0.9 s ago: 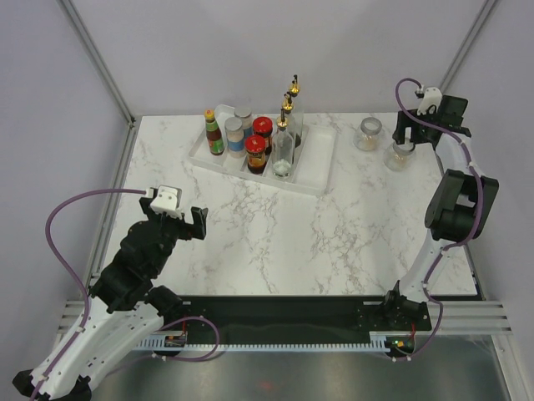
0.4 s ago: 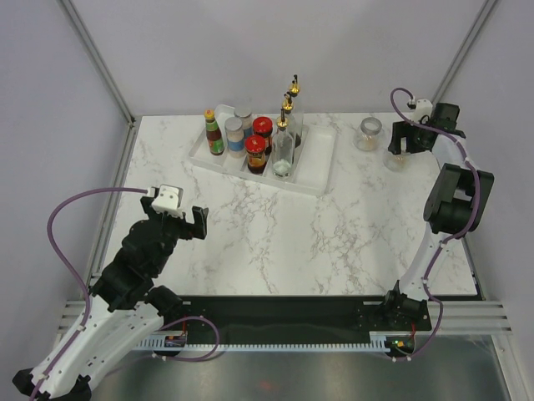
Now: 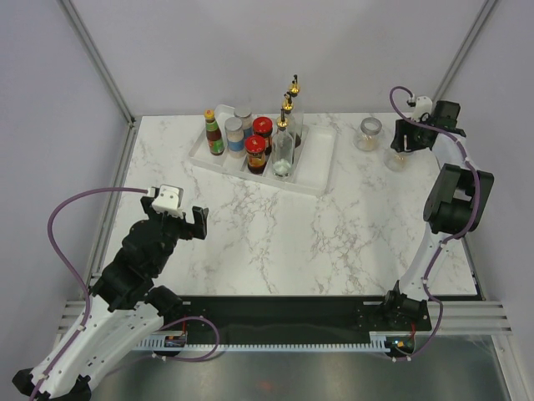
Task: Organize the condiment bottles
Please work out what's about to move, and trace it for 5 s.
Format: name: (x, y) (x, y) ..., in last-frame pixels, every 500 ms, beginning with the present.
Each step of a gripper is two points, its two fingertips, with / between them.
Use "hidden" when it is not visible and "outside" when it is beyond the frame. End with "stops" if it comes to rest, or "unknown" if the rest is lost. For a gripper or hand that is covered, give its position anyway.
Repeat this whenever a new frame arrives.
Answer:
clear glass jar with metal lid: (400, 155) (398, 164) (375, 167) (342, 152) (320, 144) (320, 147) stops
robot's left gripper: (175, 201)/(207, 208) (175, 201)/(207, 208) (175, 201)/(207, 208) (175, 201)/(207, 208) (177, 201)/(208, 208) (178, 201)/(209, 208) (182, 202)/(212, 210) (203, 207)/(204, 207) (228, 212)/(246, 222) (297, 196)/(318, 209) (316, 203)/(338, 217)
robot's right gripper: (394, 146)/(412, 143) (391, 154)/(409, 150) (369, 159)/(386, 153) (331, 137)/(346, 127) (313, 136)/(327, 127) (313, 141)/(326, 131) (310, 145)/(327, 132) (318, 135)/(337, 123) (348, 145)/(370, 134) (383, 171)/(408, 167) (373, 141)/(395, 142)

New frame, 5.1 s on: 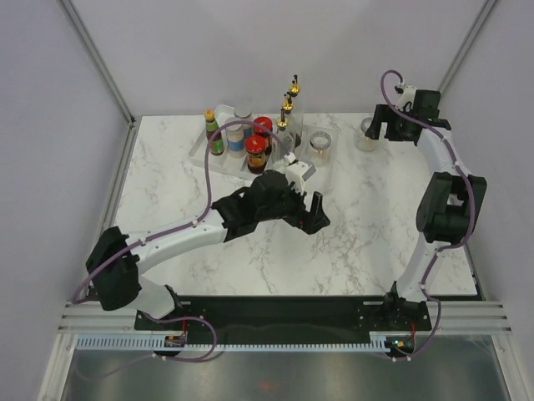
clear glass jar with metal lid: (368, 134) (368, 134) (370, 134) (369, 148) (364, 160) (342, 164) (317, 165) (314, 170) stops
robot's left gripper: (307, 207)/(329, 221) (228, 201)/(256, 214) (203, 212)/(232, 224) (198, 211)/(228, 222) (197, 211)/(227, 221) (196, 210)/(226, 221) (196, 210)/(226, 221) (196, 210)/(226, 221) (196, 210)/(226, 221) (192, 208)/(223, 218) (163, 201)/(193, 197)
robot's right gripper: (366, 134)/(390, 135) (361, 125)/(387, 127) (364, 126)/(386, 129) (364, 128)/(383, 130) (363, 150)/(383, 151) (340, 152)/(360, 151) (311, 155)/(330, 151) (306, 163)/(325, 158) (306, 168)/(330, 160) (336, 159)/(363, 148) (375, 170)/(406, 166)

